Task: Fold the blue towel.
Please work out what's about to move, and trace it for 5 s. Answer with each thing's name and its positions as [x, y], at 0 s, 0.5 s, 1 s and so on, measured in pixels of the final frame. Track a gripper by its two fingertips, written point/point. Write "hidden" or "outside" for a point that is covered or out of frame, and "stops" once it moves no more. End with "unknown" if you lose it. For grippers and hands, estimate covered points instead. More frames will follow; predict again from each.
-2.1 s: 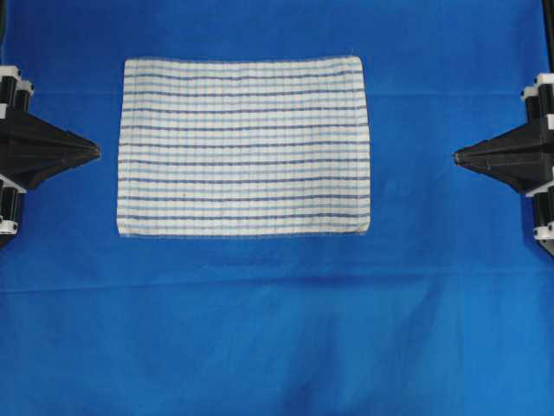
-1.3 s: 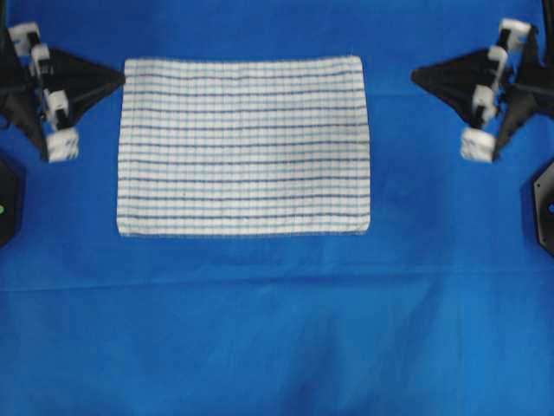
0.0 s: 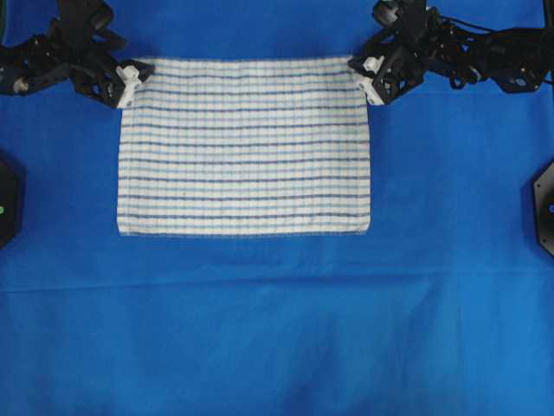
blue-striped white towel: [244, 146] [244, 146] [244, 143] [245, 145] [244, 164] [244, 172] [243, 180] [242, 187] stops
robot's left gripper: [124, 44]/[155, 73] [142, 63]/[145, 66] [142, 50]/[145, 53] [144, 69]/[147, 73] [149, 121]/[150, 125] [132, 178]/[133, 183] [129, 198]/[129, 203] [127, 179]/[133, 221] [123, 132]/[137, 175] [127, 122]/[144, 162] [128, 129]/[145, 163]
robot's right gripper: [347, 70]/[372, 41] [353, 63]/[362, 52] [351, 48]/[360, 37] [354, 61]/[363, 50] [360, 116]/[367, 102] [368, 194]/[371, 179] [369, 209]/[371, 194] [360, 225]/[367, 179] [353, 163]/[369, 119] [349, 149]/[368, 110] [350, 155]/[369, 118]

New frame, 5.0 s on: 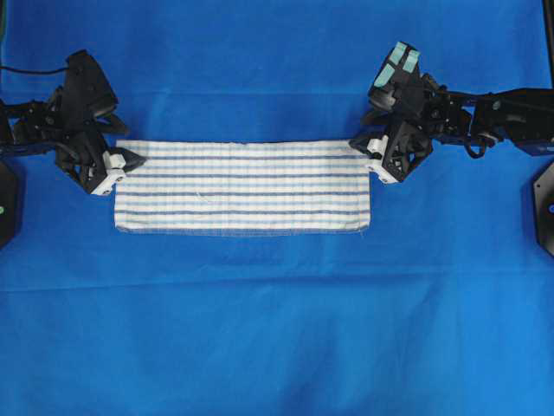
blue-striped white towel: [242, 187] [242, 186] [245, 178] [249, 152] [252, 136] [272, 128] [310, 121] [339, 124] [306, 134] [291, 135] [270, 141]
robot's left gripper: [128, 129]/[145, 163] [133, 148]/[134, 152] [139, 133]/[141, 137] [127, 133]/[128, 137] [144, 163]/[145, 168] [213, 223]/[213, 228] [302, 242]/[302, 248] [356, 253]/[356, 259] [289, 250]/[289, 255] [279, 249]/[280, 254] [263, 226]/[267, 269]
robot's right gripper: [350, 155]/[369, 118] [356, 146]/[362, 133] [356, 133]/[362, 119] [371, 112]/[378, 97] [349, 87]/[356, 72] [312, 24]/[321, 9] outside [332, 4]/outside [272, 9]/outside [266, 9]/outside [264, 13]/outside

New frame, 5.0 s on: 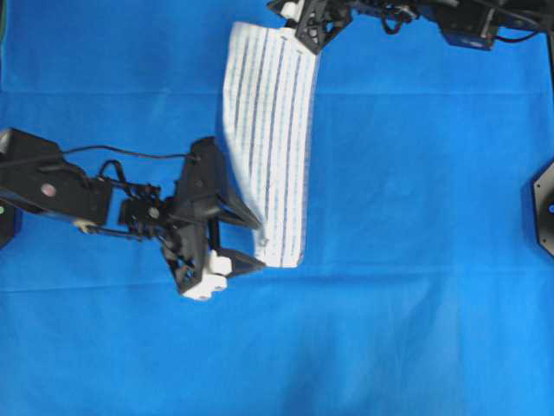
blue-striped white towel: [270, 141] [261, 146] [261, 146] [261, 146] [261, 146] [261, 146] [261, 146] [261, 145] [261, 138] [261, 129] [261, 150]
robot's left gripper: [263, 226]/[267, 269] [203, 164]/[205, 211] [161, 111]/[165, 160] [169, 83]/[179, 133] [198, 16]/[226, 64] [230, 1]/[260, 38] [236, 12]/[257, 38] [250, 31]/[253, 36] [246, 12]/[250, 17] [245, 3]/[249, 7] [242, 64]/[244, 69]
robot's right gripper: [264, 13]/outside [303, 20]/outside [340, 106]/[351, 56] [329, 101]/[344, 45] [311, 49]/outside [304, 50]/[330, 11] [302, 49]/[326, 16] [306, 50]/[315, 37] [309, 31]/[318, 19] [307, 18]/[317, 6] [300, 77]/[308, 62]

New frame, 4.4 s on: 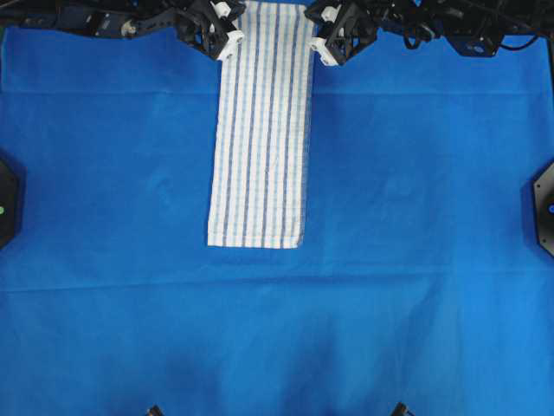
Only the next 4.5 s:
blue-striped white towel: [261, 126] [261, 146] [260, 166] [260, 183] stops
robot's left gripper: [244, 4]/[248, 9] [243, 46]/[246, 51] [240, 149]/[241, 154] [231, 196]/[231, 202] [230, 205]/[230, 213] [228, 194]/[229, 228] [203, 189]/[201, 227] [124, 159]/[118, 204] [79, 156]/[73, 200] [77, 155]/[72, 198]
robot's right gripper: [307, 18]/[317, 5] [301, 62]/[309, 47] [298, 154]/[303, 137] [297, 206]/[299, 188] [295, 214]/[296, 196] [288, 240]/[292, 198] [300, 242]/[301, 189] [382, 206]/[381, 146] [464, 204]/[462, 146] [466, 206]/[464, 150]

